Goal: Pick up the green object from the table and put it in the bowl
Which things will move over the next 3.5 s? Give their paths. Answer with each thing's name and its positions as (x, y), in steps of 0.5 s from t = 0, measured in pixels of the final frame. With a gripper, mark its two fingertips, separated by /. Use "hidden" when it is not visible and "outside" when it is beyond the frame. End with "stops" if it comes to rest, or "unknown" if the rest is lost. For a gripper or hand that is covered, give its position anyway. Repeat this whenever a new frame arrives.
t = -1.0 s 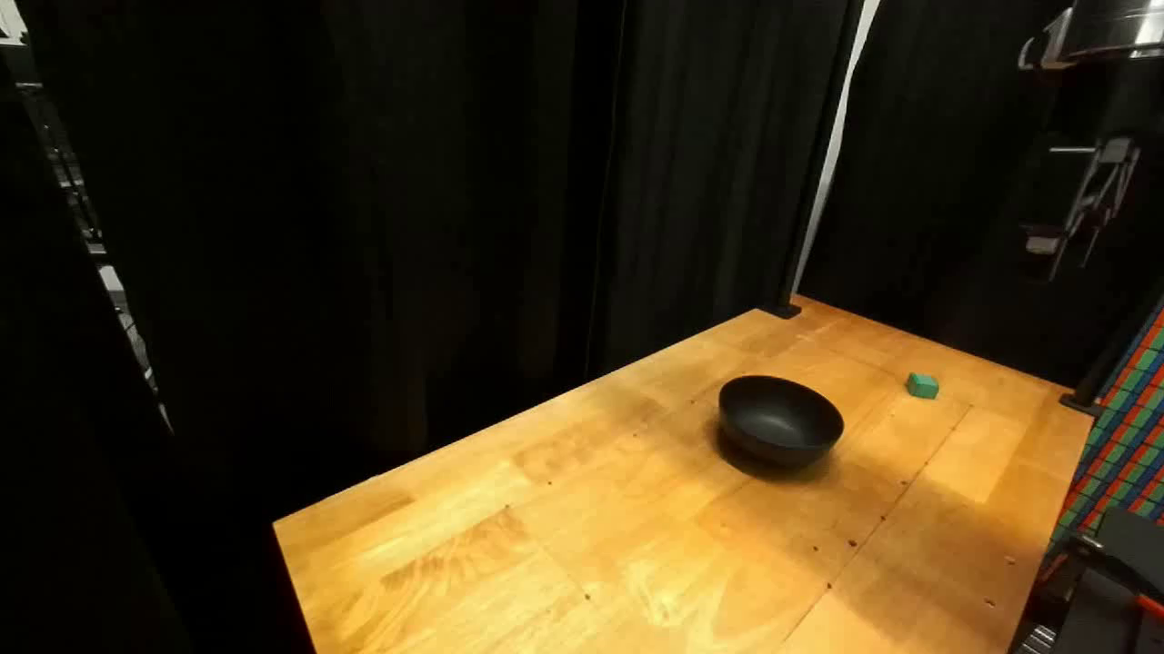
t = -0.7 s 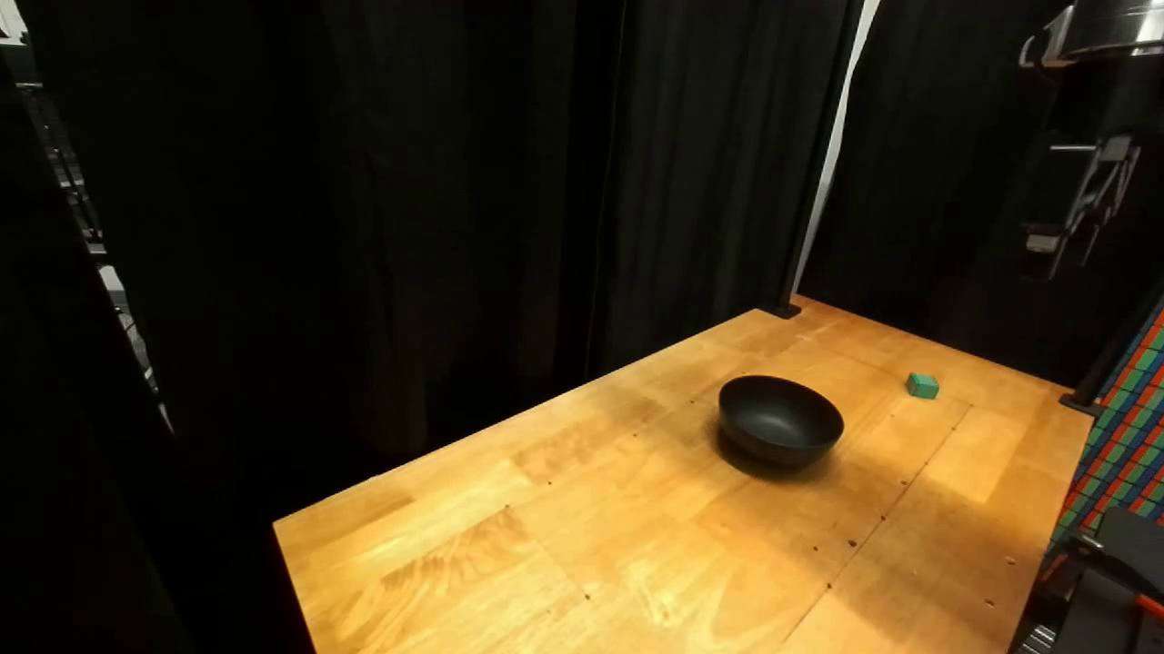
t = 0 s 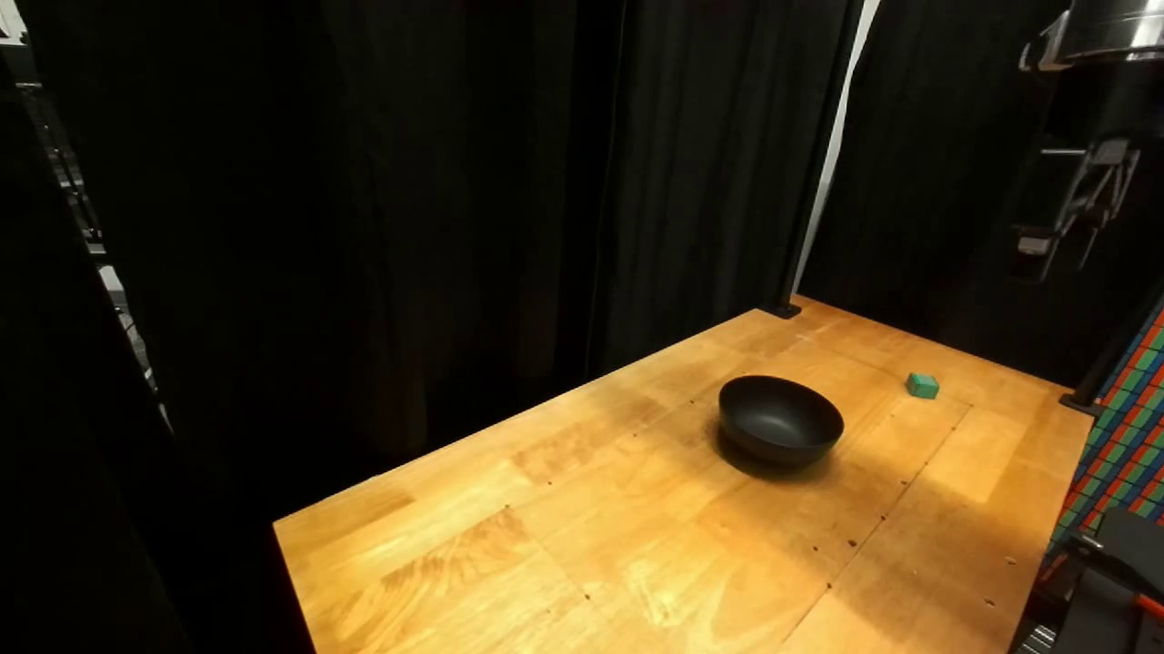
green block: (922, 385) (922, 385) (922, 385) (922, 385) (922, 385) (918, 383) (912, 373) (909, 343)
gripper: (1061, 267)/(1023, 280) (970, 306)/(903, 307) (949, 319)/(884, 318) (950, 334)/(890, 333) (969, 373)/(908, 372) (955, 395)/(903, 391) (931, 391)/(905, 388) (925, 353)/(898, 350)

